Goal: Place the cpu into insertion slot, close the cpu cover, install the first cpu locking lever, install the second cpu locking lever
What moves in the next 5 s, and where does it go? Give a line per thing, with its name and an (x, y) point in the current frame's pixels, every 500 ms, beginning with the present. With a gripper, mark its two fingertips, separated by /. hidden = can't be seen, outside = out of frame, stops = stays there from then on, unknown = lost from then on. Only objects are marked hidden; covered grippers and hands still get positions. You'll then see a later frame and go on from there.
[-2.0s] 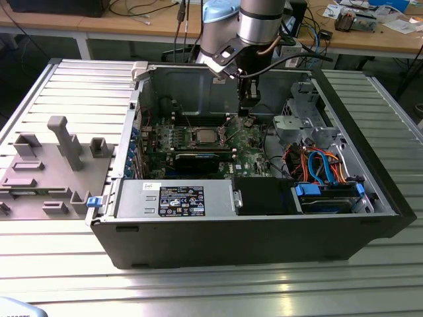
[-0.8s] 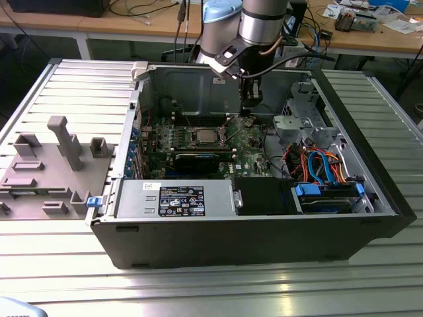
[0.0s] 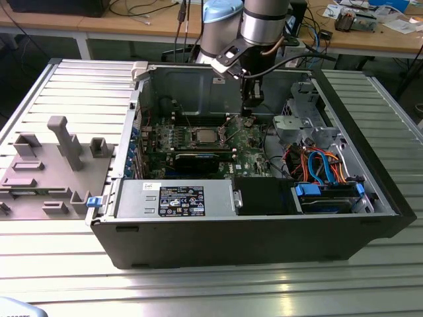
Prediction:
gripper: (245, 115)/(245, 115) (246, 115)/(246, 115) (247, 116)/(247, 116) (246, 118)/(246, 117) (246, 121)/(246, 121) (246, 122)/(245, 122) (245, 121)/(245, 121) (248, 120)/(248, 120) (248, 123)/(248, 123) (244, 124)/(244, 124) (244, 124)/(244, 124)

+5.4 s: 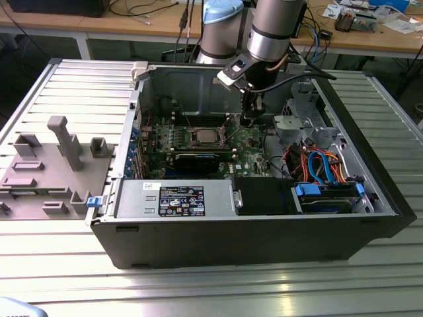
gripper: (244, 124)/(244, 124) (242, 124)/(242, 124) (240, 124)/(240, 124) (239, 124)/(239, 124) (238, 124)/(238, 124) stops

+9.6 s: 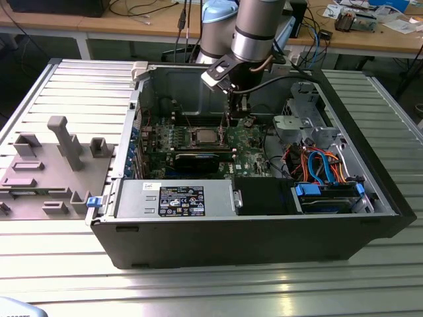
metal CPU socket cover: (224, 125) (224, 125) (224, 125) (223, 125) (223, 125) (222, 125) (222, 125) (221, 125) (217, 129) (212, 132) (208, 135)

